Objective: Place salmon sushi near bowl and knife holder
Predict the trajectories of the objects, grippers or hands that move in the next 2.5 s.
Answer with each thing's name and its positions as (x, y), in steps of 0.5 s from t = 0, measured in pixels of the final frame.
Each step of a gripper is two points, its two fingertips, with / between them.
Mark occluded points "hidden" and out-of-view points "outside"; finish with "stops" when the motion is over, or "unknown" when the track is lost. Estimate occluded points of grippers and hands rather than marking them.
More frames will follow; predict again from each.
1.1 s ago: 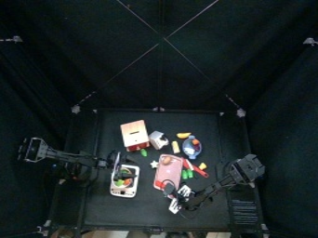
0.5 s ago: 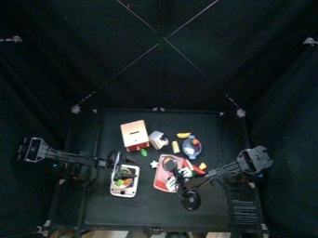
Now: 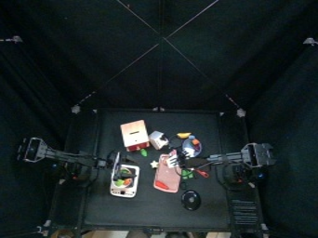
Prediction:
right gripper: (171, 160)/(170, 154) (171, 156)/(171, 150) (172, 152)/(171, 146) (172, 150)/(171, 143) stops

